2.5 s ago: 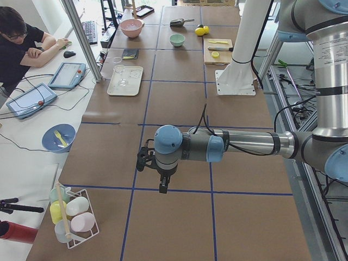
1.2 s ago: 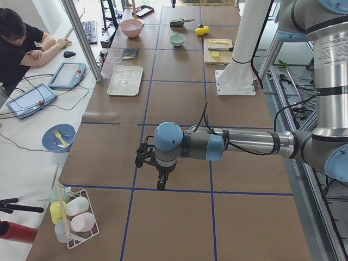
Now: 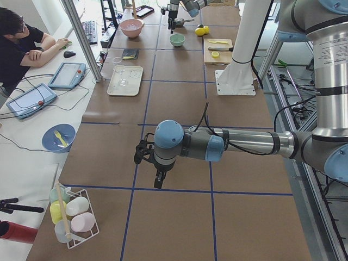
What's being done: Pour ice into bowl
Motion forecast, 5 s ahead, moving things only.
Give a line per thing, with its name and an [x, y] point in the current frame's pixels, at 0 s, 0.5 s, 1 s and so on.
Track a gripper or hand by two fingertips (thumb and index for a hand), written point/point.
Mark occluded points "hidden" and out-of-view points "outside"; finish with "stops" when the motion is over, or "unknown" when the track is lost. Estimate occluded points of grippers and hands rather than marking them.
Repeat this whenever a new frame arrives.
green bowl: [177, 40] [177, 40] [175, 41] [170, 47] [168, 62] [167, 78] [168, 85] [171, 89] stops
robot's left gripper: [159, 184]/[165, 165] [158, 184]/[165, 164] [158, 184]/[165, 164] [158, 183]/[165, 164] [158, 183]/[164, 164] [157, 183]/[164, 164] [157, 183]/[164, 164] [158, 183]/[164, 164] [156, 182]/[163, 163] [143, 170]/[155, 154] [134, 150]/[150, 138]
robot's right gripper: [171, 33]/[168, 29] [174, 39]/[172, 36] [173, 38]/[173, 38] [168, 41]/[168, 41] [164, 53]/[164, 53] [166, 70]/[166, 70] [170, 83]/[170, 83] [169, 84]/[170, 80] [155, 66]/[156, 60] [147, 38]/[146, 33] [150, 16]/[146, 12]

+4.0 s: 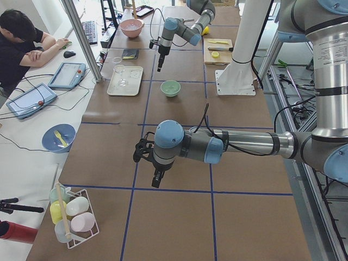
robot's left gripper: [156, 182]/[163, 163] [144, 171]/[155, 154] [134, 151]/[150, 138] [141, 136]/[154, 123] [156, 131]/[163, 118] [166, 136]/[170, 123] [172, 144]/[175, 131] [172, 146]/[174, 134] [170, 149]/[173, 137] [163, 150]/[165, 138] [159, 152]/[161, 140]
robot's right gripper: [156, 67]/[157, 61] [147, 39]/[146, 33] [150, 16]/[146, 12] [154, 14]/[151, 9] [156, 12]/[152, 8] stops

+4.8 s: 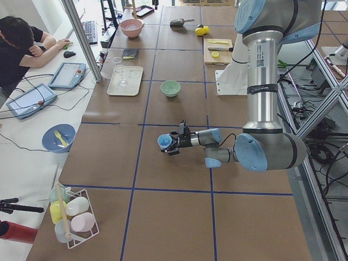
light blue cup: [165, 142] [164, 141] [162, 140] [161, 138] [162, 121] [162, 103] [163, 94] [165, 88] [170, 88] [170, 88] [168, 87]
robot's left gripper: [160, 151]/[162, 139] [158, 152]/[160, 140] [157, 151]/[159, 140] [157, 145]/[159, 136] [157, 124]/[161, 117] [157, 105]/[162, 99] [154, 97]/[159, 93] [161, 86]/[164, 88] [166, 82]/[169, 88] [167, 84]/[169, 92] [164, 82]/[166, 90]
robot's right gripper: [156, 10]/[153, 6] [156, 10]/[153, 6] [156, 10]/[153, 6] [156, 10]/[153, 6] [157, 9]/[155, 5] [164, 6]/[164, 2] [170, 5]/[170, 0] stops

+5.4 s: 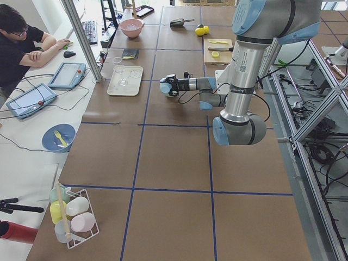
light blue cup: [166, 87] [168, 88] [169, 89] [170, 87] [170, 83] [170, 78] [172, 69] [174, 61] [174, 66] [173, 81] [172, 96]
hand on the left: [41, 52]/[39, 60] [41, 52]/[39, 60] [41, 52]/[39, 60] [41, 52]/[39, 60] [41, 53]/[38, 61] [41, 52]/[38, 61] [48, 47]/[48, 54] [55, 41]/[58, 47] [58, 40]/[62, 45] [58, 42]/[63, 45] [58, 43]/[63, 46]
hand on the right: [67, 40]/[72, 43] [67, 40]/[72, 43] [67, 40]/[72, 43] [67, 40]/[72, 43] [66, 39]/[71, 42] [65, 39]/[70, 42] [59, 41]/[64, 43] [53, 42]/[57, 44] [51, 44]/[53, 46] [52, 45]/[51, 48] [53, 46]/[50, 50]
robot's left gripper: [160, 82]/[162, 91] [163, 85]/[165, 94] [165, 85]/[167, 94] [165, 85]/[167, 94] [165, 83]/[167, 92] [165, 72]/[167, 80] [166, 69]/[169, 72] [168, 65]/[172, 59] [168, 65]/[172, 57] [167, 81]/[171, 74] [167, 102]/[171, 93]

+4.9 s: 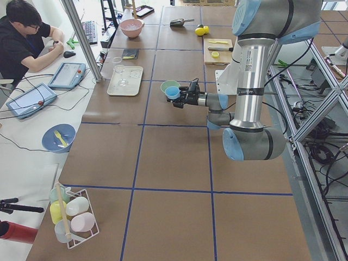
light blue cup: [172, 94] [170, 110] [168, 126] [166, 135] [165, 137] [164, 140] [164, 141] [164, 142] [165, 143] stops
hand on the left: [58, 43]/[63, 46] [58, 43]/[63, 45] [57, 42]/[62, 45] [57, 42]/[62, 44] [57, 41]/[62, 44] [56, 41]/[61, 44] [53, 40]/[58, 46] stops
robot's left gripper: [167, 100]/[171, 92] [169, 117]/[172, 108] [164, 135]/[167, 125] [160, 142]/[162, 132] [160, 145]/[162, 136] [159, 147]/[161, 138] [160, 148]/[162, 139] [160, 149]/[162, 140] [160, 151]/[163, 139] [161, 150]/[163, 138] [157, 144]/[160, 130]

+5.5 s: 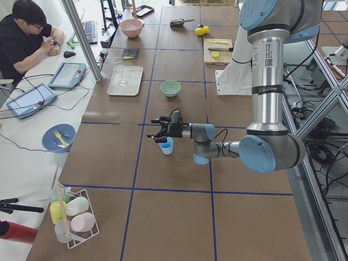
green bowl: [171, 89] [171, 89] [171, 89] [171, 89] [171, 89] [171, 89] [171, 89] [171, 88] [171, 86] [171, 79] [170, 55]
robot's left gripper: [148, 135]/[152, 122] [130, 138]/[138, 128] [111, 157]/[123, 146] [130, 179]/[135, 161] [149, 185]/[150, 165] [147, 183]/[149, 163] [147, 183]/[149, 163] [147, 183]/[149, 163] [147, 183]/[149, 163] [148, 184]/[150, 164] [147, 185]/[152, 165]
robot's right gripper: [170, 5]/outside [168, 2]/outside [165, 2]/outside [162, 16]/[159, 12] [170, 40]/[168, 37] [172, 69]/[172, 63] [171, 81]/[170, 75] [171, 83]/[171, 80] [171, 81]/[171, 81] [168, 66]/[168, 66] [165, 46]/[165, 46]

